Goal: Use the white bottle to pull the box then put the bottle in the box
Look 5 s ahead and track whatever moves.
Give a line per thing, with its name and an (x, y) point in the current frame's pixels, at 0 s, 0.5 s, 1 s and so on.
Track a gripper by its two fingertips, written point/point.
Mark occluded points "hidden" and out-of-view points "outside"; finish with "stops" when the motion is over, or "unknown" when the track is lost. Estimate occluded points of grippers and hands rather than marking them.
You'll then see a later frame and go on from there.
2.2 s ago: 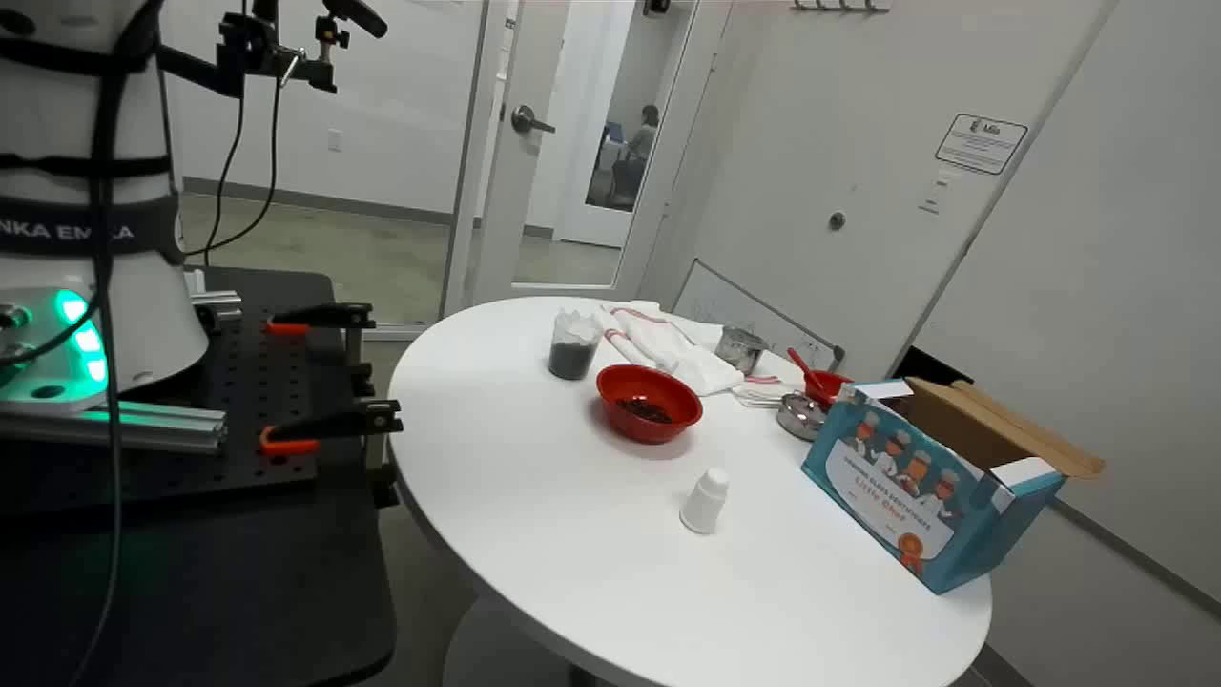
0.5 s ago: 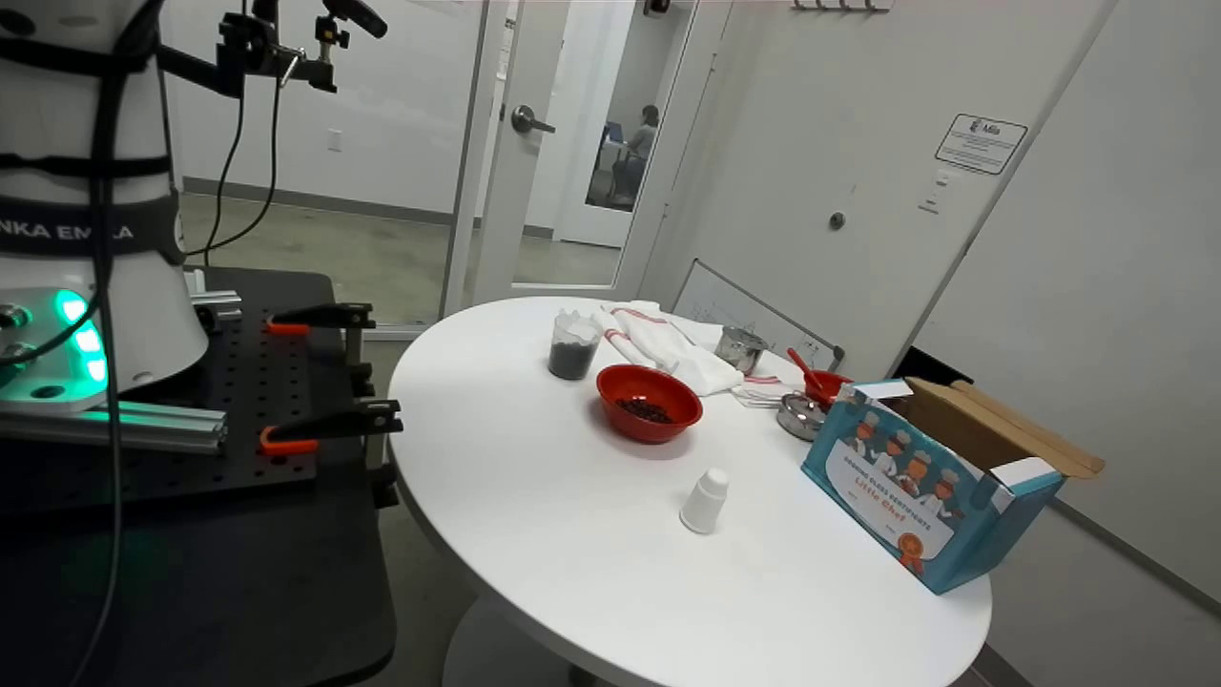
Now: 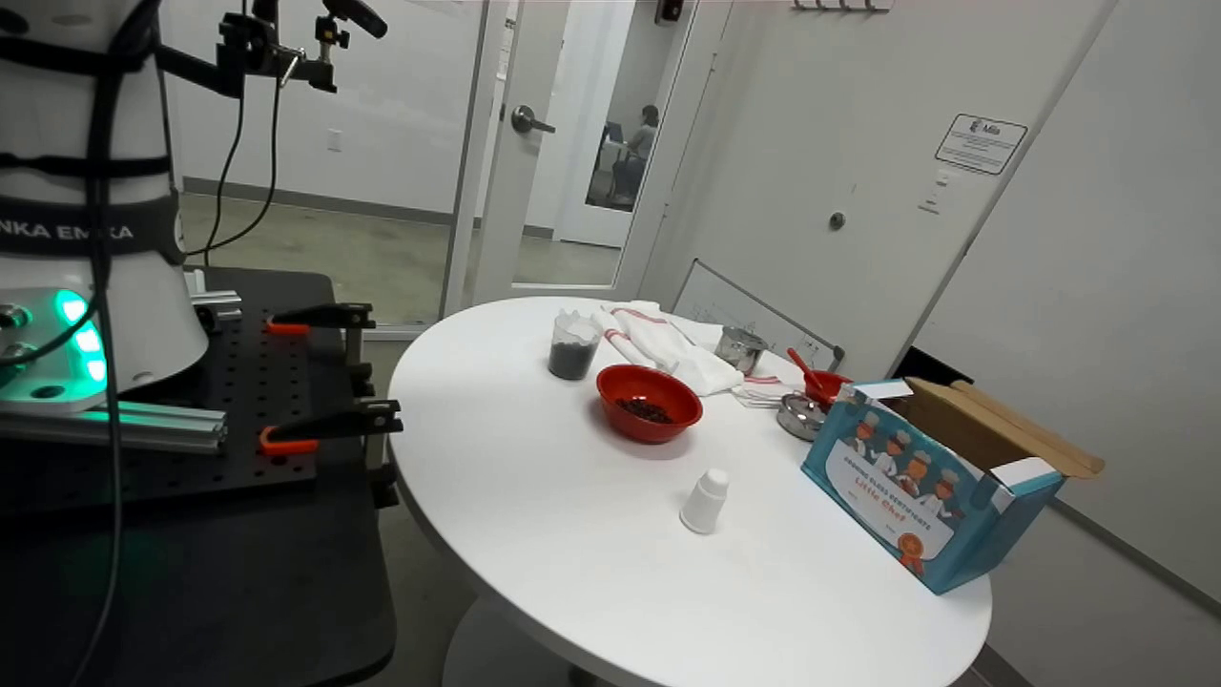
gripper: (666, 27)/(613, 2) (709, 97)/(666, 73) (729, 183)/(695, 156) (730, 193)/(695, 166) (757, 250)/(718, 226) (789, 321)/(751, 293) (780, 394)/(753, 358) (762, 422)/(747, 384) (748, 437)/(733, 398) (739, 456)/(725, 416) (727, 485)/(716, 442)

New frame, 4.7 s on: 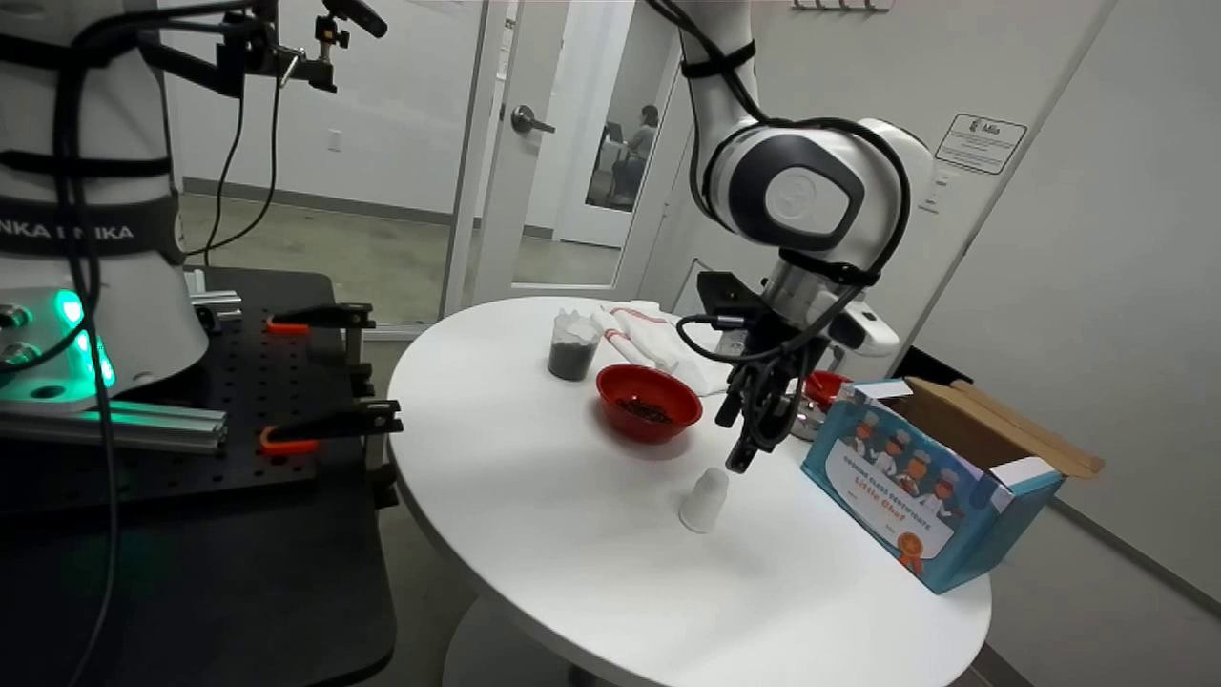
white bottle: (704, 502) (704, 502) (704, 502) (708, 498) (710, 497) (710, 497) (710, 498) (710, 497) (718, 487) (742, 452) (759, 405)
gripper: (736, 467)/(723, 426) (722, 487)/(712, 444) (712, 483)/(705, 457) (717, 467)/(717, 466) (724, 461)/(723, 458) (736, 465)/(725, 438) (730, 483)/(713, 438) (718, 485)/(709, 457) (718, 484)/(713, 467) (748, 448)/(739, 434) (763, 390)/(753, 379)

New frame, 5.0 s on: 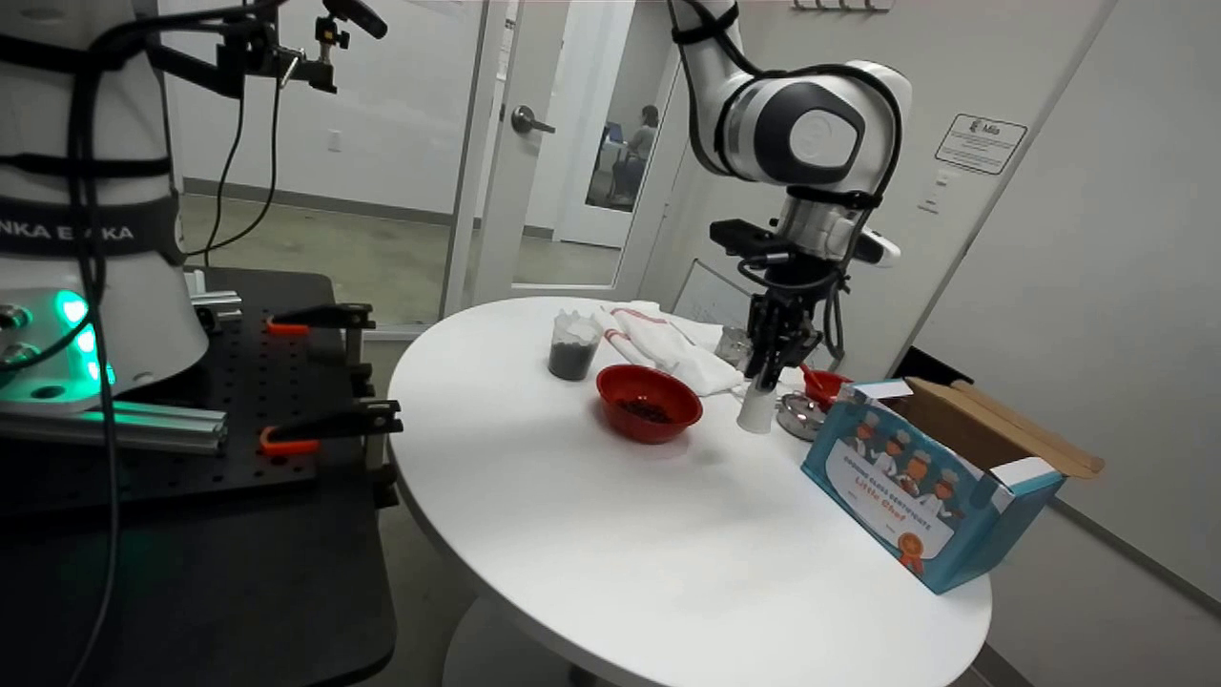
white bottle: (759, 405) (808, 340) (855, 261) (857, 268) (878, 285) (898, 323) (909, 355) (911, 379) (900, 393) (886, 397) (874, 397)
gripper: (763, 390)/(753, 379) (815, 321)/(802, 312) (861, 242)/(846, 236) (860, 246)/(845, 239) (879, 262)/(870, 254) (894, 307)/(888, 299) (907, 339)/(902, 331) (907, 362)/(903, 353) (894, 379)/(890, 371) (884, 381)/(880, 373) (873, 376)/(868, 369)

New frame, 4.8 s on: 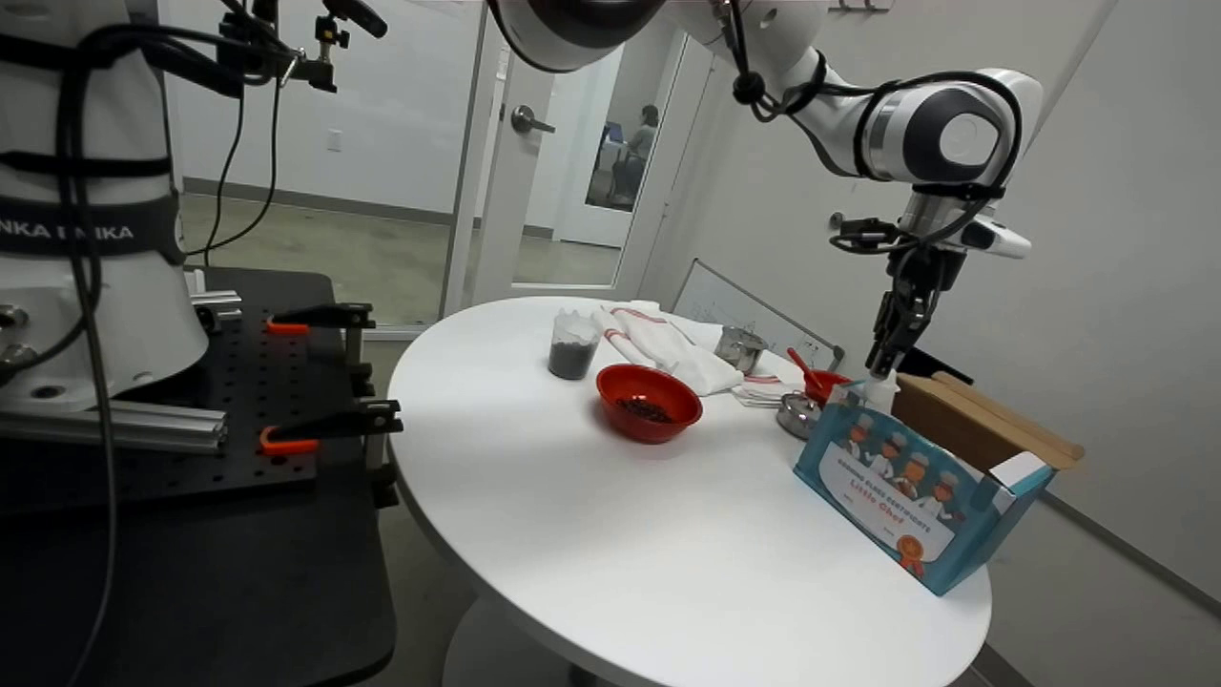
white bottle: (879, 395) (866, 399) (863, 403) (863, 408) (850, 414) (826, 417) (797, 416) (798, 403) (819, 373) (828, 357) (851, 391)
blue cardboard box: (927, 479) (913, 475) (903, 475) (897, 476) (887, 475) (868, 475) (841, 472) (827, 471) stops
gripper: (877, 376)/(872, 369) (866, 380)/(860, 372) (863, 387)/(857, 378) (866, 396)/(861, 387) (858, 403)/(854, 393) (829, 405)/(828, 396) (801, 407)/(803, 399) (790, 402)/(794, 395) (829, 340)/(830, 332) (832, 331)/(832, 324) (863, 371)/(864, 363)

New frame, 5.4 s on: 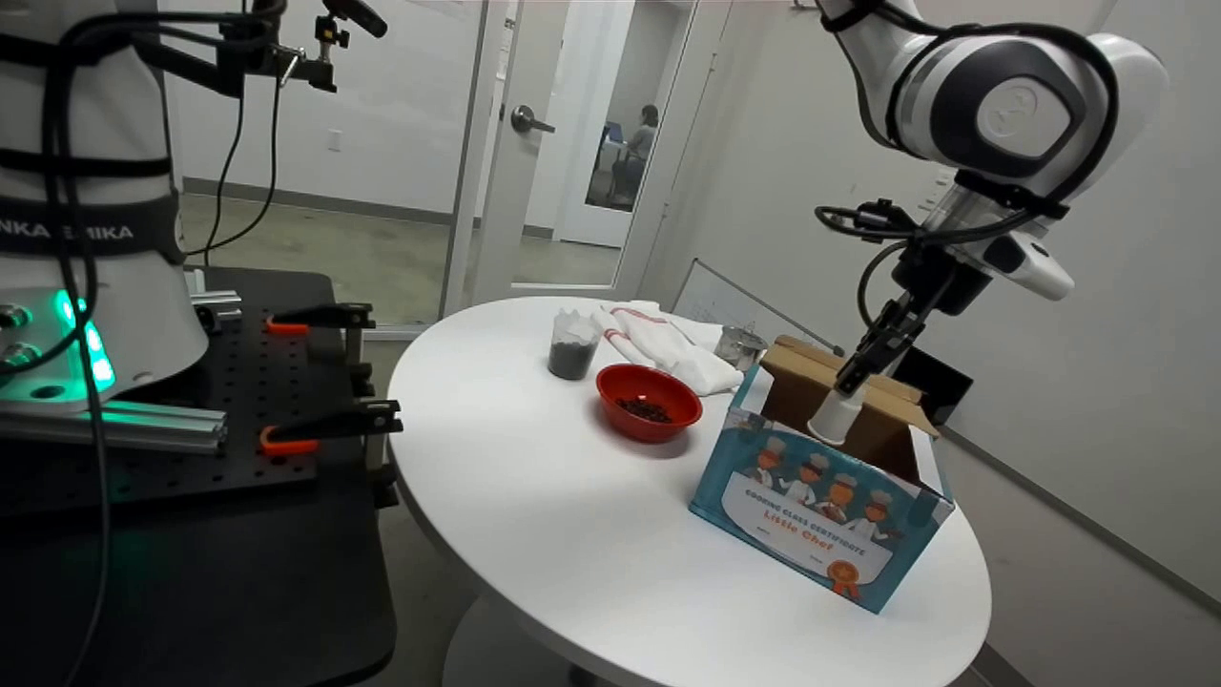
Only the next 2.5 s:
white bottle: (836, 414) (814, 440) hidden hidden hidden hidden
gripper: (841, 393)/(843, 384) (810, 427)/(813, 418) (805, 460)/(808, 449) (813, 467)/(821, 441) (866, 405)/(870, 375) (900, 336)/(889, 305)

